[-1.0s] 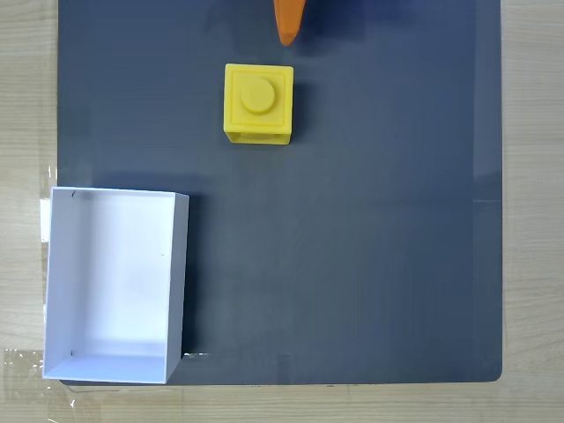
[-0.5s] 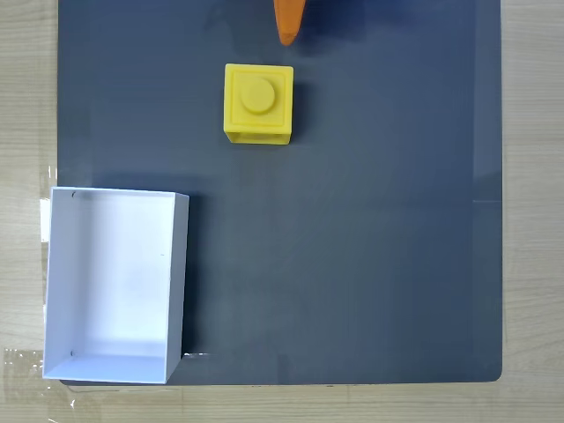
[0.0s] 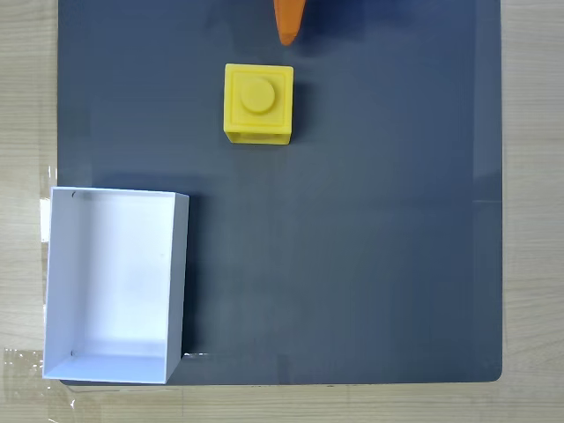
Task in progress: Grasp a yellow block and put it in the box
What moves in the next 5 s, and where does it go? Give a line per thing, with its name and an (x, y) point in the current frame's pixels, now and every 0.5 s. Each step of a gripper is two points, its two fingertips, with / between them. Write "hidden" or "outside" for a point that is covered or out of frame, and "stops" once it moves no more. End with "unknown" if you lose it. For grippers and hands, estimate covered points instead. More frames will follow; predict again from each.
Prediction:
yellow block: (258, 104) (258, 104) (258, 104) (258, 104) (258, 104) (258, 104) (266, 115) (286, 141) (305, 168) (239, 220) (150, 279)
gripper: (289, 42)/(289, 42) (300, 45)/(301, 45) (351, 85)/(351, 85) (284, 116)/(285, 120) (262, 57)/(274, 146) (266, 61)/(279, 144) (268, 60)/(279, 133) (267, 70)/(275, 116) (304, 115)/(321, 165) (182, 246)/(177, 300) (120, 297)/(105, 348)

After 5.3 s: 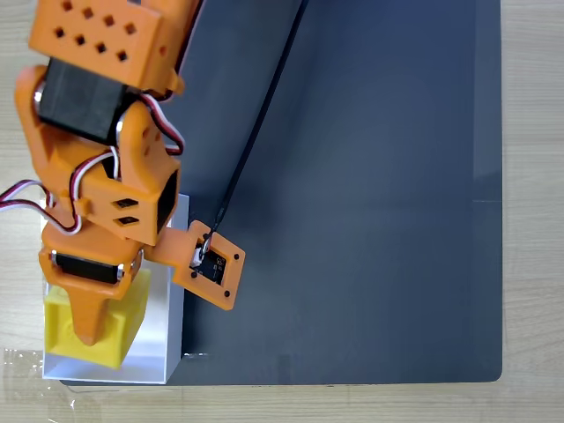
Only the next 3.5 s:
yellow block: (97, 314) (104, 299) (110, 289) (116, 305) (123, 320) stops
gripper: (119, 286)/(104, 333) (120, 281)/(105, 326) (131, 262)/(118, 307) (132, 256)/(112, 336) (179, 222)/(178, 226) (282, 78)/(284, 81) (281, 47)/(283, 49) (281, 46)/(282, 49)

